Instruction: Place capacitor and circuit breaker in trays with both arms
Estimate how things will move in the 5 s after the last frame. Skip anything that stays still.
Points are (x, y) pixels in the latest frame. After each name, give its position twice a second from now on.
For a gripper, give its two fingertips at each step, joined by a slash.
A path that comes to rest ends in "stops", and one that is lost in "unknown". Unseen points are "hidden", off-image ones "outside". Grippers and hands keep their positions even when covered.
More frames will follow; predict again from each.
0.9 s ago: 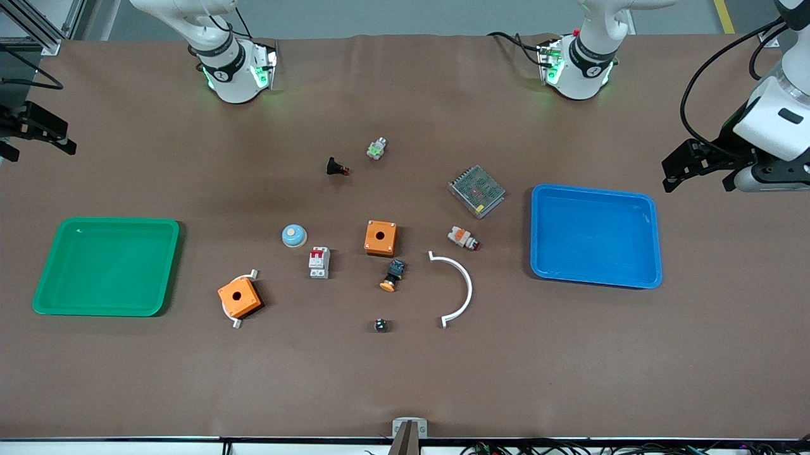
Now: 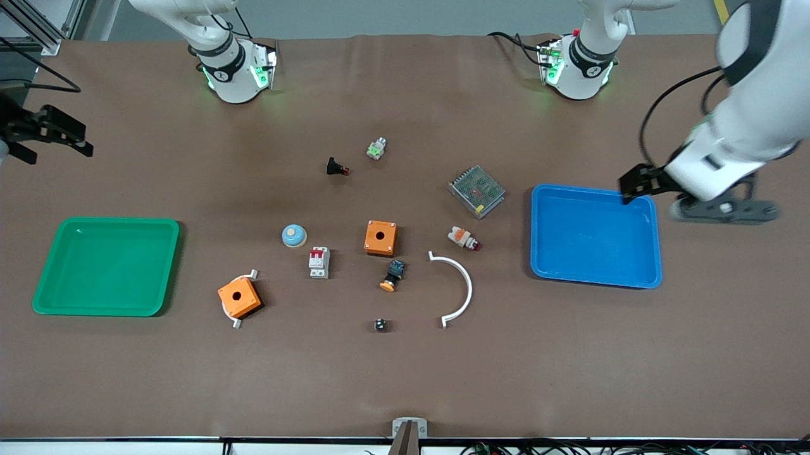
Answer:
robot's left gripper: (623, 201)/(674, 203) (508, 254)/(552, 255) (430, 291)/(468, 290) (391, 303)/(426, 302) (374, 307)/(408, 307) (370, 310)/(404, 313) (366, 315)/(400, 318) (365, 317)/(397, 319) (368, 318)/(394, 320) stops
robot's right gripper: (42, 162)/(94, 154) (125, 212)/(170, 204) (204, 240)/(241, 233) (244, 256)/(277, 251) (258, 261)/(288, 258) (259, 264)/(289, 262) stops

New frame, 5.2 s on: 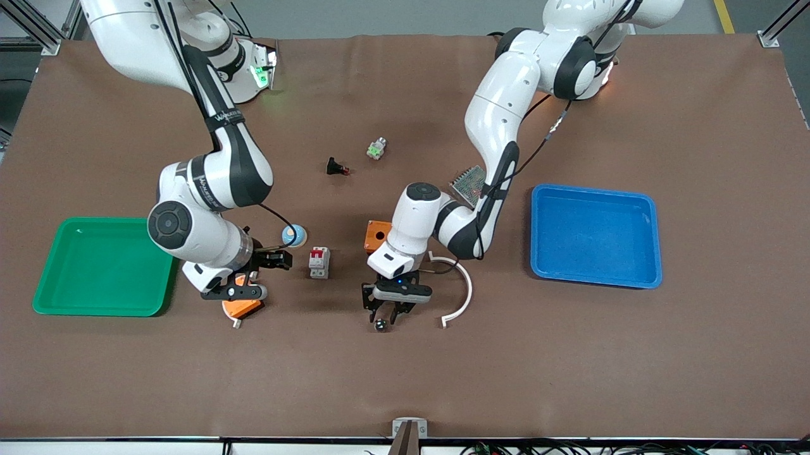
robot's left gripper: (370, 322)/(389, 323) (371, 322)/(389, 324) (372, 322)/(388, 324) (373, 323)/(386, 324) (375, 325)/(386, 325) (379, 327)/(385, 327) (376, 330)/(401, 331) (395, 344)/(418, 340) (448, 337)/(488, 323) (553, 290)/(598, 280) (643, 205)/(696, 209)
robot's right gripper: (259, 267)/(288, 266) (259, 267)/(288, 266) (259, 267)/(288, 266) (260, 267)/(288, 266) (260, 268)/(288, 266) (260, 268)/(288, 266) (280, 273)/(308, 274) (303, 289)/(331, 294) (306, 291)/(334, 296) (305, 284)/(334, 290) (287, 261)/(318, 267)

